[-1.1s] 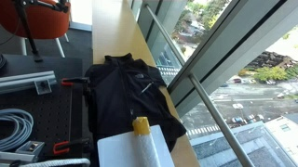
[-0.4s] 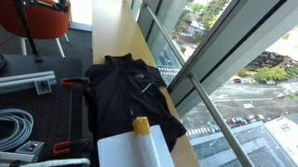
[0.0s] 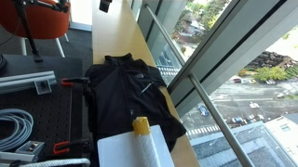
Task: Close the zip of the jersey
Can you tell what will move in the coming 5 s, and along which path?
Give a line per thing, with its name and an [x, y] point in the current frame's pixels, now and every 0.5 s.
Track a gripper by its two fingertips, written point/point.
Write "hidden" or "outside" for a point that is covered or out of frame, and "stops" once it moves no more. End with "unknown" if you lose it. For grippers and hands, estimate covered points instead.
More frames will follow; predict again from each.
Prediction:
small dark zipper pull: [132, 112] [132, 112] [132, 112] [132, 112] [132, 112] [132, 112] [132, 112] [132, 112] [132, 112] [131, 110] [128, 96]
gripper: [104, 9]/outside [123, 57]/[123, 40] [126, 88]/[124, 72] [129, 105]/[126, 89] [134, 107]/[131, 93] [134, 111]/[130, 97] [134, 114]/[130, 101] [133, 111]/[131, 105] [134, 110]/[134, 109] [133, 107]/[132, 106] [128, 95]/[128, 94]

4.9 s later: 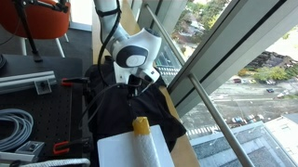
small dark zipper pull: [129, 101] [126, 84] [120, 65] [116, 55] [115, 50] [114, 50] [114, 53] [116, 62] stops
gripper: [129, 99]/[129, 98] [124, 82]/[124, 81] [119, 66]/[119, 66] [117, 53]/[117, 52] [115, 46]/[115, 46] [115, 45]/[115, 44] [115, 52]/[115, 51] [116, 64]/[116, 62] [127, 66]/[125, 57] [143, 66]/[139, 53] [169, 70]/[161, 52]

